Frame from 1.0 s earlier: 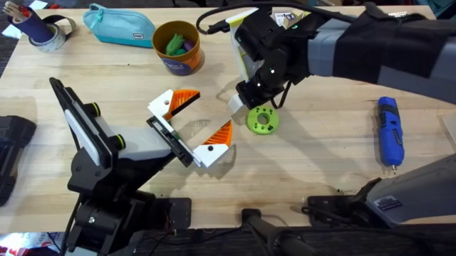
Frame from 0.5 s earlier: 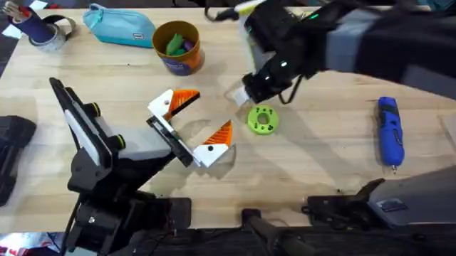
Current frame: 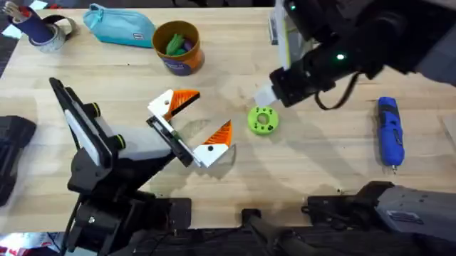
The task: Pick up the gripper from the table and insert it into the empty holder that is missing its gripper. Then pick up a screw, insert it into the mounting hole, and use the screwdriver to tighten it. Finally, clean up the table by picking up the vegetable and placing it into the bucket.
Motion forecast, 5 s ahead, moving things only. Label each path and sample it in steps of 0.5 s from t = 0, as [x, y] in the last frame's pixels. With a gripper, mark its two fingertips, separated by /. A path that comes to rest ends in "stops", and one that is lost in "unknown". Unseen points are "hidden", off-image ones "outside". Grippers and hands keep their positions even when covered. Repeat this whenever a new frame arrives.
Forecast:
small black screw: [269, 127] hidden hidden hidden hidden hidden hidden [204, 78] hidden hidden hidden
robot's right gripper: [262, 102]/[277, 95] [269, 128]/[283, 122] [264, 131]/[276, 126] [268, 130]/[272, 128] [270, 129]/[270, 129] [270, 114]/[270, 114] [237, 68]/[237, 68] [187, 85]/[187, 85] [168, 92]/[168, 92] [168, 98]/[168, 98] [169, 101]/[169, 101]

